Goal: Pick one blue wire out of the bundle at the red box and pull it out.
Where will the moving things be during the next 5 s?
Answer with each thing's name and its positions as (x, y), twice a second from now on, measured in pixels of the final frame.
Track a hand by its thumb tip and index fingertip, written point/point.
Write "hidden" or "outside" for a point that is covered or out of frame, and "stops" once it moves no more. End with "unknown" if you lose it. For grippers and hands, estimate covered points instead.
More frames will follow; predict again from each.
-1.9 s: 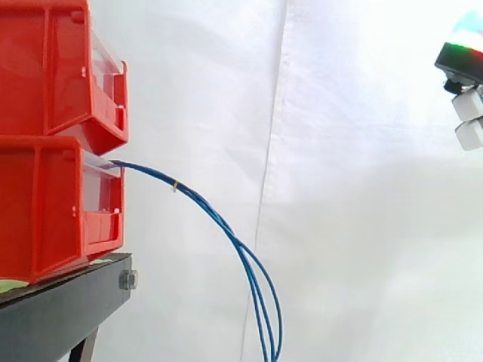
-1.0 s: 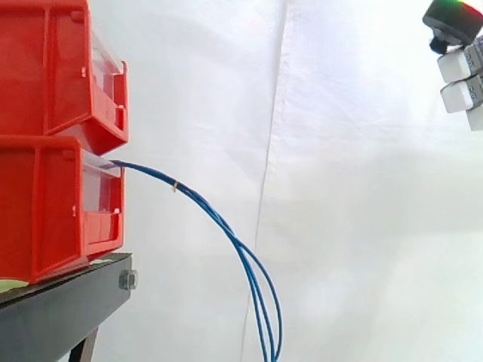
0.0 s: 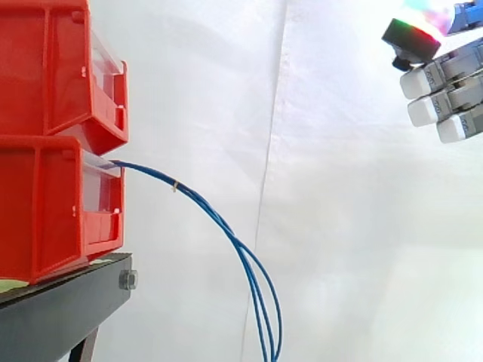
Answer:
five-fingered robot hand: (481, 0)/(414, 14) (481, 0)/(406, 21) (481, 0)/(396, 59) (473, 0)/(381, 71) (448, 18)/(362, 108) (387, 48)/(311, 129) (368, 60)/(307, 135) (349, 72)/(303, 140) (297, 94)/(257, 161) (272, 115)/(223, 186) (267, 135)/(219, 209)

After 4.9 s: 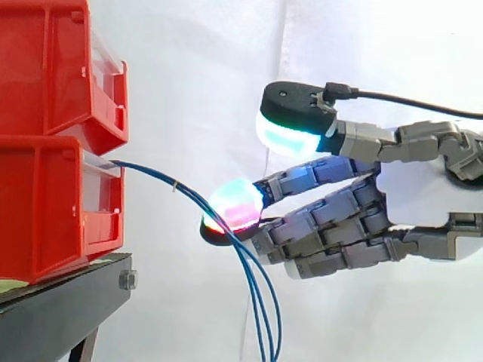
blue wire: (226, 228) (226, 228) (226, 228) (226, 228) (229, 227) (241, 221) (250, 216) (244, 218) (240, 217) (236, 215) (255, 199)
five-fingered robot hand: (269, 134)/(221, 208) (262, 139)/(211, 214) (243, 136)/(189, 212) (233, 157)/(180, 222) (223, 173)/(178, 220) (213, 163)/(170, 209) (206, 156)/(164, 201) (206, 165)/(171, 207) (201, 169)/(168, 203) (197, 173)/(164, 198) (224, 169)/(195, 189)

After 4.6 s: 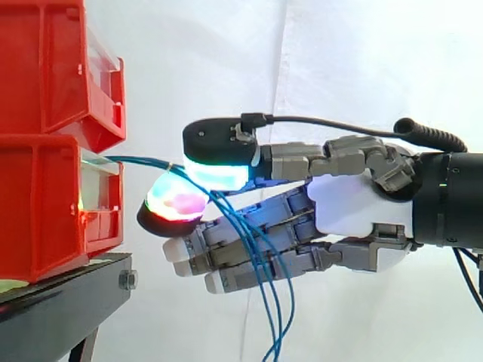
blue wire: (235, 215) (260, 195) (286, 176) (311, 156) (315, 151) (322, 148) (325, 146) (317, 142) (315, 142) (317, 171) (314, 173)
five-fingered robot hand: (196, 174)/(164, 198) (231, 168)/(203, 187) (267, 161)/(243, 176) (302, 155)/(282, 166) (304, 141)/(284, 162) (301, 130)/(293, 159) (298, 126)/(299, 157) (297, 125)/(296, 154) (297, 125)/(294, 154) (305, 157)/(301, 184) (300, 157)/(292, 183)

